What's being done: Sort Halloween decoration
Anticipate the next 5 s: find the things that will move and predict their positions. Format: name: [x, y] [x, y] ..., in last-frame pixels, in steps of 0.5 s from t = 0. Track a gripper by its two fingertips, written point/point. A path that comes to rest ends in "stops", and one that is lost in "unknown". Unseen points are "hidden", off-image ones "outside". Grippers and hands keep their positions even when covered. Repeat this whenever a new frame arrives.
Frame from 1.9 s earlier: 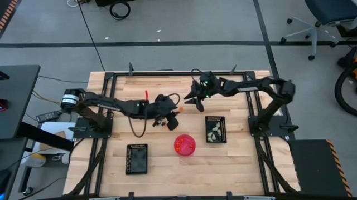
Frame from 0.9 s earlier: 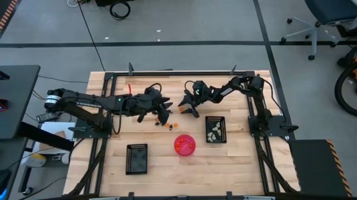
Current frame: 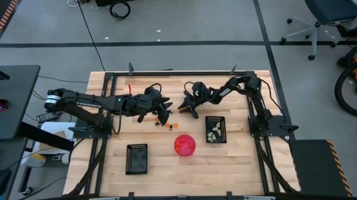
small orange pumpkin: [181, 109] [178, 109] [180, 121] [181, 133] [182, 140] stops
robot's left gripper: [170, 99]/[172, 102] [169, 100]/[171, 104] [168, 98]/[171, 101] [164, 107]/[167, 109] [160, 116]/[161, 119] [154, 114]/[155, 118] [159, 113]/[159, 117] [161, 115]/[160, 119] [160, 118]/[160, 119] [162, 117]/[162, 117] [158, 124]/[158, 124]
robot's right gripper: [180, 112]/[179, 110] [177, 111]/[176, 108] [180, 135]/[178, 132] [182, 145]/[179, 141] [176, 128]/[175, 122] [179, 114]/[181, 108] [179, 115]/[180, 109] [179, 115]/[180, 109] [179, 115]/[180, 109] [179, 115]/[180, 109] [184, 107]/[185, 101]

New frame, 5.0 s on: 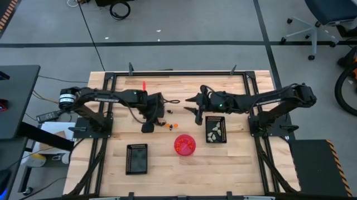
black plastic basket: [137, 159] [137, 159] [137, 159] [140, 151] [143, 143] stops
robot's left gripper: [158, 124]/[158, 124] [145, 148]/[145, 148] [135, 155]/[135, 156] [136, 154]/[136, 154] [138, 142]/[139, 142] [138, 144]/[139, 147] [142, 137]/[142, 142] [153, 114]/[154, 119] [154, 111]/[155, 116] stops

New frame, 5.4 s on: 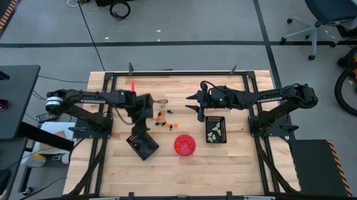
small black spider: [157, 123] hidden hidden hidden hidden hidden hidden hidden hidden [143, 147] [143, 147]
robot's left gripper: [146, 131]/[146, 131] [142, 138]/[141, 142] [153, 125]/[154, 129] [156, 121]/[157, 125] [157, 120]/[158, 125] [159, 124]/[159, 124] [155, 134]/[155, 134] [142, 144]/[142, 145] [147, 144]/[146, 148] [160, 130]/[161, 135] [161, 125]/[164, 131]

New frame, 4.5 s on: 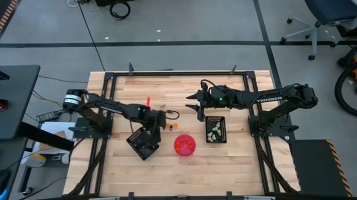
small black spider: [163, 127] hidden hidden hidden hidden hidden hidden hidden hidden hidden [145, 152]
robot's left gripper: [160, 130]/[161, 135] [161, 125]/[164, 131] [162, 125]/[167, 129] [163, 124]/[164, 126] [164, 127]/[164, 127] [161, 135]/[161, 135] [147, 146]/[147, 146] [145, 146]/[145, 150] [155, 119]/[157, 122] [159, 107]/[161, 109] [162, 103]/[165, 109]

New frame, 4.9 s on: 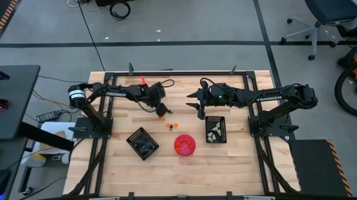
small white ghost: hidden hidden hidden hidden hidden [208, 120] [208, 123] [209, 127] stops
robot's left gripper: [161, 103]/[164, 108] [162, 104]/[164, 110] [163, 106]/[163, 109] [164, 107]/[165, 109] [181, 108]/[181, 110] [206, 119]/[207, 121] [213, 122]/[213, 124] [210, 120]/[211, 125] [195, 113]/[195, 117] [179, 122]/[179, 123] [169, 122]/[169, 126]
robot's right gripper: [186, 103]/[187, 97] [186, 104]/[187, 97] [186, 104]/[187, 97] [187, 102]/[188, 96] [202, 98]/[204, 93] [217, 91]/[220, 90] [220, 88]/[223, 86] [219, 86]/[222, 84] [218, 89]/[220, 86] [216, 90]/[219, 87] [214, 87]/[217, 84]

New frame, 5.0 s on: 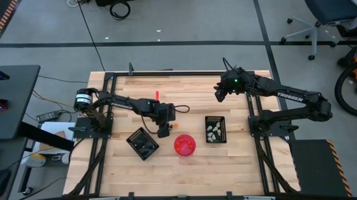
small orange pumpkin: hidden hidden [167, 125] hidden hidden hidden hidden [182, 145] stops
robot's left gripper: [169, 122]/[169, 126] [170, 121]/[170, 127] [168, 123]/[168, 128] [170, 126]/[170, 127] [174, 124]/[174, 125] [184, 135]/[184, 137] [185, 142]/[184, 147] [184, 131]/[184, 136] [181, 119]/[181, 124] [179, 123]/[179, 130] [179, 125]/[179, 127]
robot's right gripper: [214, 87]/[217, 84] [211, 90]/[214, 88] [211, 91]/[213, 88] [211, 92]/[214, 89] [211, 92]/[213, 89] stops

